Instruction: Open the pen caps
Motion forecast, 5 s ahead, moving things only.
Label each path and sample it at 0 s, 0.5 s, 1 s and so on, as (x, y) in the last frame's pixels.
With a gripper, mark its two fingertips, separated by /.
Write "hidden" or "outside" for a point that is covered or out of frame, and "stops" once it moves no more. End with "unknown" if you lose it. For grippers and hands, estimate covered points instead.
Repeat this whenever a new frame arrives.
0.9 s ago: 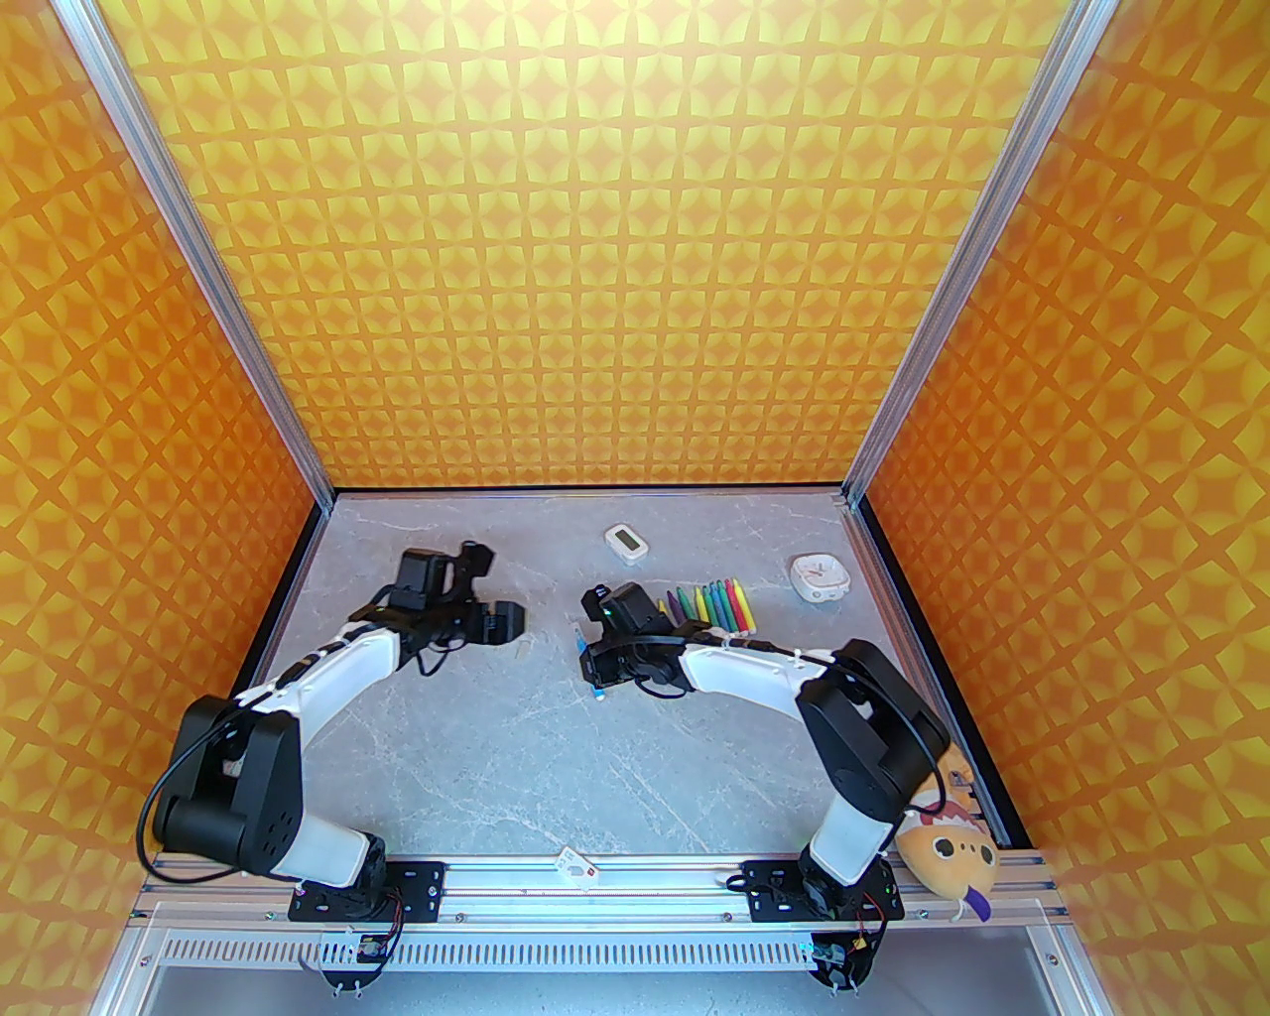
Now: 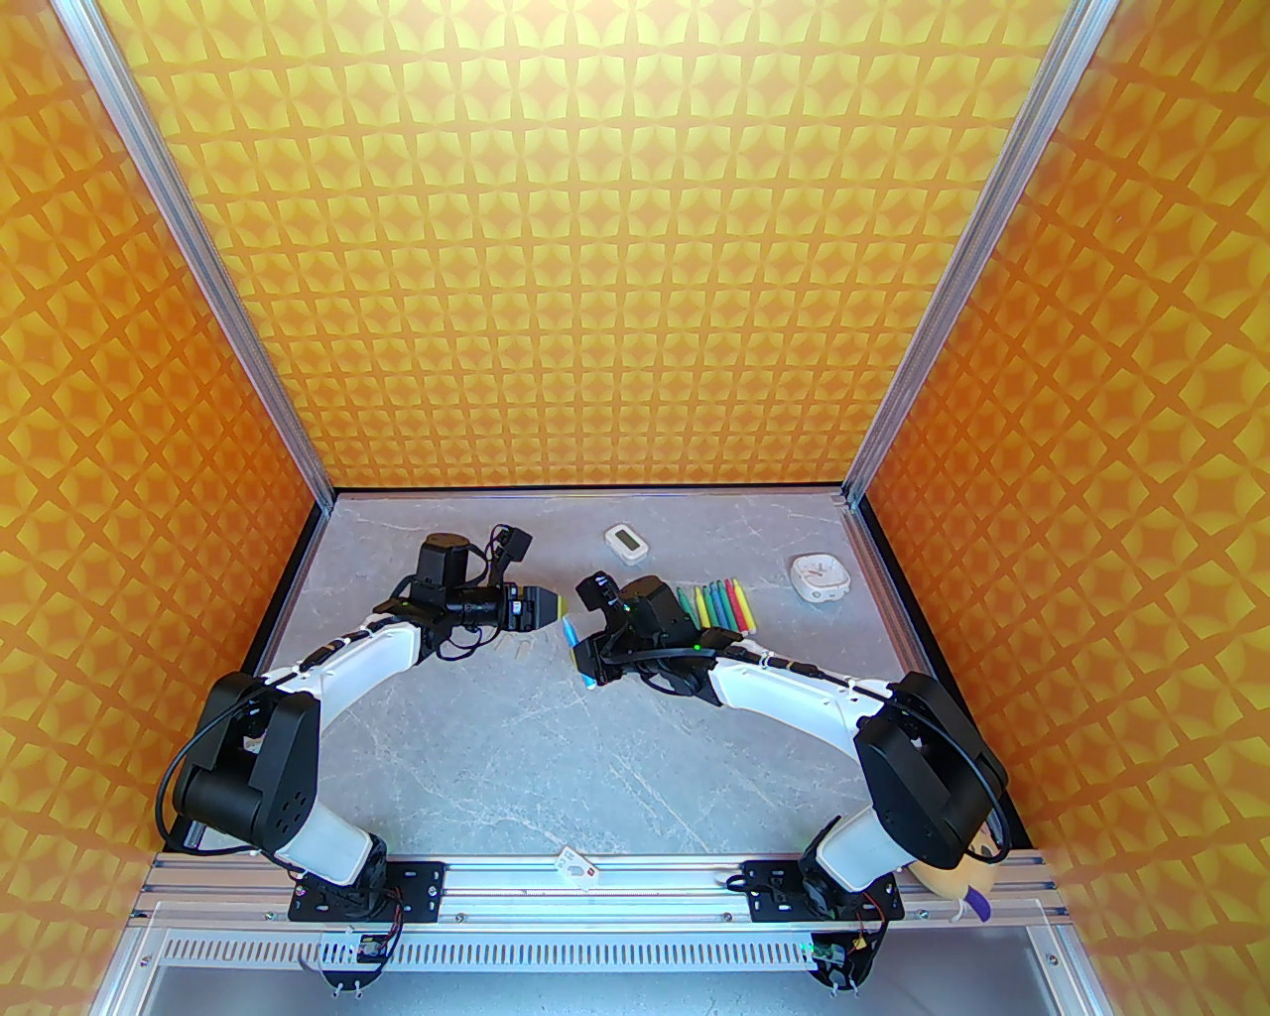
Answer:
blue pen: (579, 653) (579, 652) (577, 647) (578, 645) (579, 643) (581, 641) (585, 650) (604, 655) (634, 625) (647, 627) (653, 629)
clear pen cap: (563, 615) (563, 614) (563, 611) (563, 609) (563, 606) (562, 604) (557, 601) (541, 582) (542, 616) (534, 649) (532, 655)
left gripper: (562, 605)/(554, 615) (566, 605)/(560, 613) (566, 604)/(560, 612) (566, 605)/(563, 609) (566, 602)/(563, 606) (564, 600)/(562, 604) (559, 597)/(557, 601) (543, 578)/(541, 582) (544, 612)/(542, 615) (536, 647)/(532, 647) (534, 653)/(530, 651)
right gripper: (577, 659)/(583, 657) (577, 658)/(583, 656) (575, 652)/(581, 650) (574, 651)/(583, 649) (569, 651)/(588, 647) (571, 648)/(588, 645) (579, 658)/(591, 655) (600, 668)/(610, 663) (628, 635)/(638, 633) (643, 633)/(653, 631) (649, 635)/(659, 633)

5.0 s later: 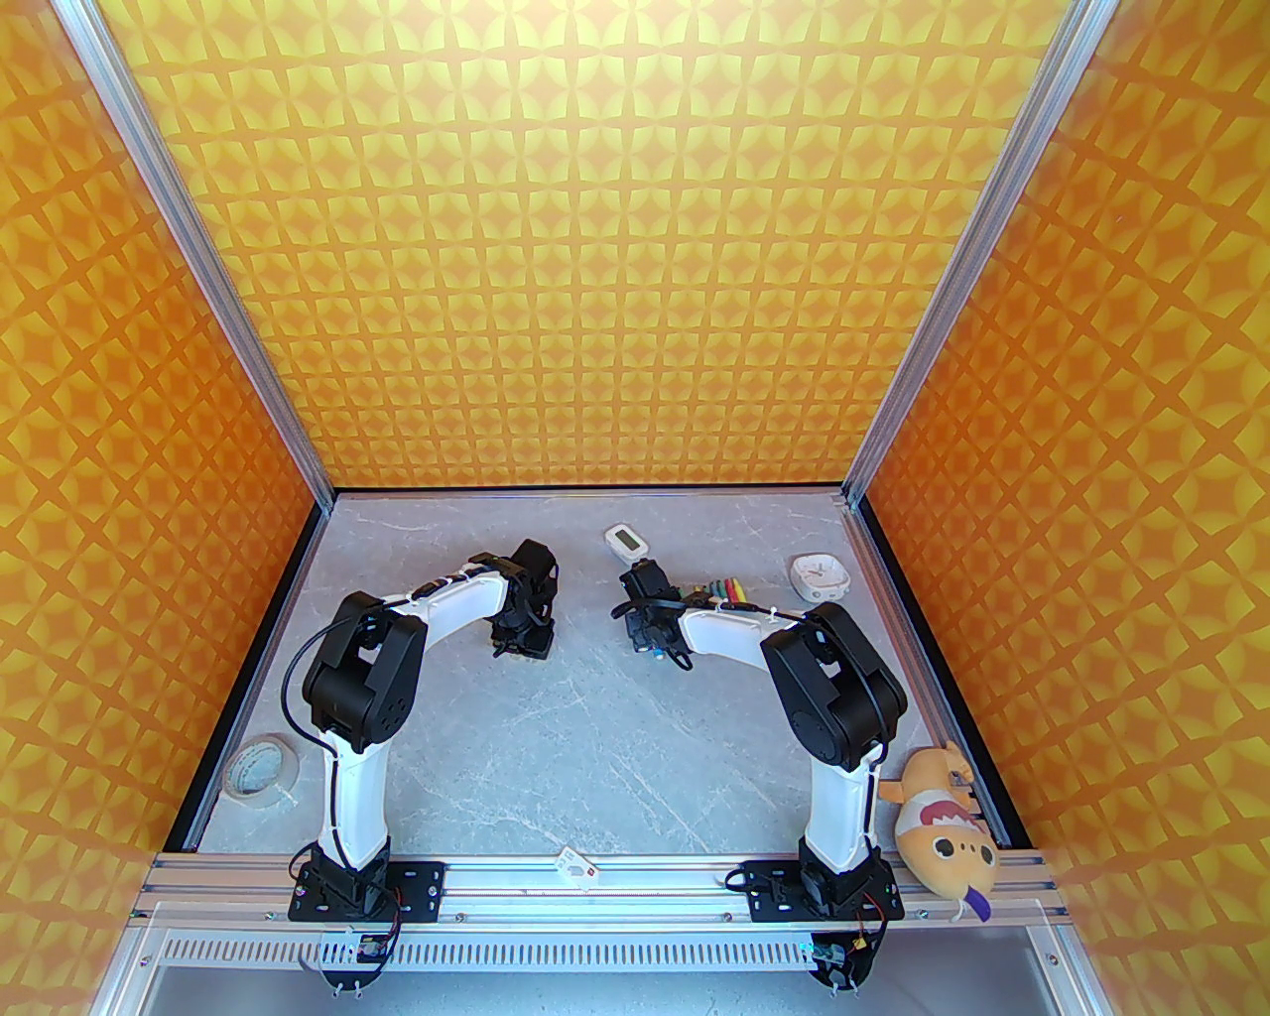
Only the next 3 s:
left gripper: (534, 653)/(530, 651) (540, 655)/(524, 649) (556, 621)/(542, 619) (486, 618)/(426, 613) (444, 616)/(365, 617) (430, 612)/(352, 617) (421, 605)/(341, 615)
right gripper: (649, 635)/(659, 633) (645, 635)/(663, 631) (629, 603)/(649, 599) (667, 592)/(740, 588) (727, 590)/(813, 594) (745, 602)/(830, 611) (734, 605)/(816, 609)

